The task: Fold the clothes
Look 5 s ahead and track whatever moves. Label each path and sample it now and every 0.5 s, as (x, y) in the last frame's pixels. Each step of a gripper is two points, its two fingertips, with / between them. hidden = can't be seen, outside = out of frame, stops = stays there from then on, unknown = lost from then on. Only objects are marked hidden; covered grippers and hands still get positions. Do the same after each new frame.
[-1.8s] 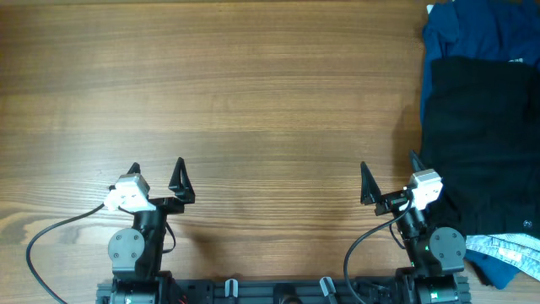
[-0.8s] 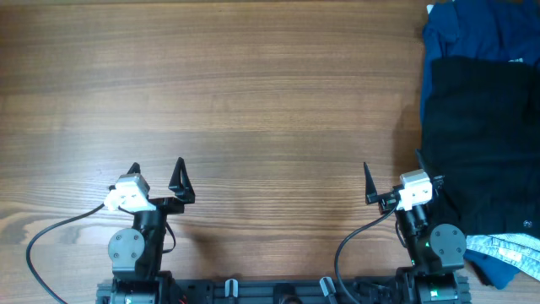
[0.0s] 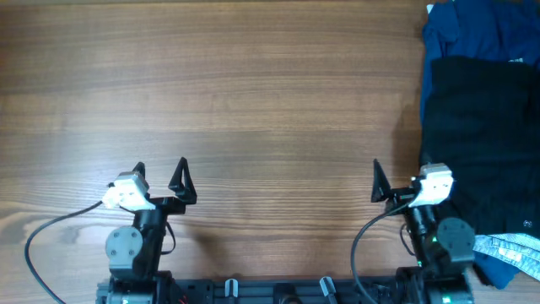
black shorts: (484, 145) (484, 145) (484, 145) (484, 145) (456, 143) (412, 141) (397, 140) (397, 140) (316, 132) (247, 129) (246, 128)
robot's left gripper: (143, 163)/(182, 159) (147, 152)/(186, 141) (150, 152)/(188, 141) (151, 152)/(190, 141) (151, 152)/(190, 141) (156, 151)/(194, 142) (228, 160)/(258, 156) (280, 176)/(288, 174) (177, 114)/(177, 113) (188, 193)/(211, 165) (253, 204)/(254, 203)
robot's right gripper: (377, 161)/(423, 156) (381, 154)/(428, 153) (409, 156)/(450, 174) (441, 170)/(442, 171) (392, 111)/(393, 111) (252, 143)/(278, 124) (359, 111)/(404, 118) (360, 116)/(405, 123) (364, 116)/(410, 124) (361, 121)/(405, 131) (354, 126)/(395, 141)

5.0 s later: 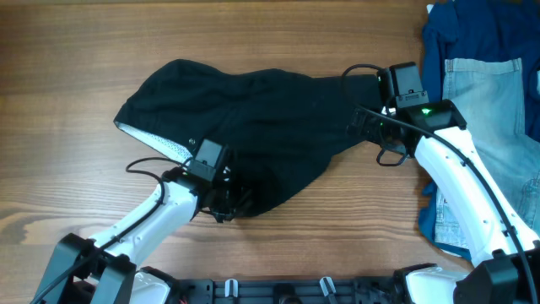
black shorts: (247, 127) (228, 135) (216, 140) (217, 137) (232, 91) (253, 84) (260, 87) (262, 93) (259, 112) (255, 130) (252, 141)
robot's left gripper: (252, 204)/(255, 201) (155, 210)/(169, 180) (161, 234)/(178, 201) (164, 193)/(164, 193) (113, 82)/(113, 82) (111, 6)/(111, 6) outside (184, 161)/(184, 160) (142, 173)/(166, 161) (164, 75)/(182, 65) (178, 66)/(187, 62)
robot's right gripper: (354, 126)/(395, 141) (340, 140)/(378, 156) (320, 178)/(351, 204) (324, 185)/(325, 185) (362, 72)/(362, 72) outside outside (386, 143)/(386, 143) (377, 128)/(389, 131) (310, 76)/(328, 82) (312, 85)/(330, 92)

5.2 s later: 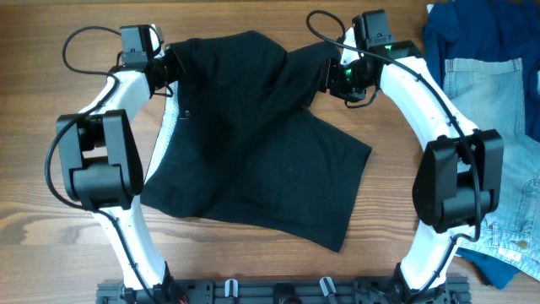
black shorts: (252, 141) (252, 141) (252, 141) (263, 113) (239, 123) (234, 123) (234, 123) (234, 123) (232, 128) (236, 117) (239, 107)
robot's left gripper: (183, 64)/(183, 64) (158, 62)/(158, 62) (200, 104)/(200, 104) (206, 117)/(206, 117) (157, 138)/(188, 119) (158, 195)/(190, 166) (173, 248)/(188, 212) (163, 230)/(169, 214) (175, 231)/(175, 231) (162, 210)/(162, 210) (141, 129)/(141, 128)
robot's right gripper: (312, 85)/(330, 92) (319, 53)/(336, 59) (318, 65)/(318, 65) (384, 74)/(389, 75) (359, 137)/(370, 140) (360, 145)/(379, 160) (349, 150)/(368, 164) (350, 151)/(369, 166) (327, 159)/(347, 171) (363, 129)/(364, 129) (361, 48)/(361, 48)

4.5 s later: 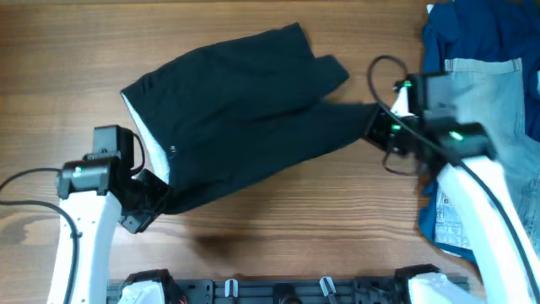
black shorts: (236, 117) (239, 107) (241, 97) (241, 91) (241, 99) (250, 117) (258, 135) stops
robot's left gripper: (162, 210)/(162, 210) (141, 129)/(141, 128) (142, 98)/(145, 95) (128, 143)/(156, 115) (149, 163)/(169, 144) (162, 184)/(162, 184) (149, 177)/(150, 175) (148, 176)/(151, 174) (138, 164)/(152, 153) (139, 119)/(163, 103) (157, 94)/(158, 94)
robot's right gripper: (363, 129)/(364, 129) (361, 48)/(361, 48) (326, 33)/(330, 34) (324, 66)/(350, 72) (341, 95)/(342, 95) (357, 155)/(362, 156) (335, 125)/(364, 131) (322, 107)/(324, 107) (322, 85)/(352, 96) (326, 127)/(359, 136) (327, 130)/(360, 139)

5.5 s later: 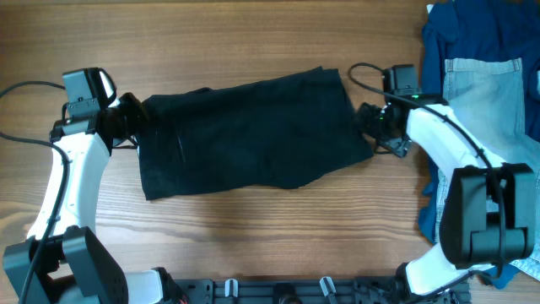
black shorts: (254, 136) (253, 136) (252, 137) (251, 137) (250, 139) (241, 141) (243, 142) (243, 141) (233, 141) (208, 140) (200, 138)
robot's left gripper: (140, 114)/(140, 114) (138, 116)/(138, 116) (138, 116)/(138, 116) (138, 118)/(138, 118) (132, 124)/(132, 124) (105, 128)/(116, 118) (126, 169)/(147, 148) (127, 176)/(154, 149) (155, 172)/(155, 172) (119, 127)/(119, 127) (136, 110)/(136, 110)
robot's right gripper: (357, 128)/(388, 146) (376, 156)/(413, 174) (333, 134)/(364, 144) (323, 139)/(355, 148) (323, 143)/(355, 152) (323, 143)/(355, 152) (338, 117)/(350, 118) (344, 150)/(362, 152) (343, 151)/(364, 154) (263, 120)/(279, 115) (180, 179)/(190, 172)

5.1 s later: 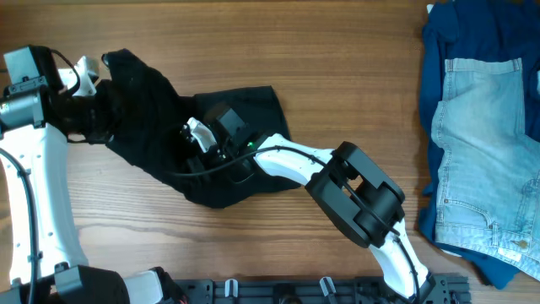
black shorts: (199, 138) (224, 144) (241, 145) (245, 146) (260, 158) (291, 181) (295, 173) (244, 147) (65, 103) (60, 107) (55, 107)
robot's left gripper: (140, 109)/(140, 108) (178, 113)/(178, 113) (233, 113)/(237, 112) (193, 57)/(226, 50) (196, 128)/(224, 122) (216, 158)/(243, 149) (245, 149)/(275, 143) (200, 105)/(200, 104) (37, 144)/(39, 131) (64, 174)/(71, 134) (189, 120)/(225, 108)
robot's right gripper: (177, 179)/(188, 172) (288, 144)/(308, 143) (291, 151)/(311, 149) (325, 99)/(352, 100) (266, 161)/(291, 157) (314, 162)/(344, 160) (312, 124)/(354, 123) (314, 129)/(356, 127) (314, 130)/(357, 129) (312, 126)/(355, 125) (293, 87)/(332, 93)

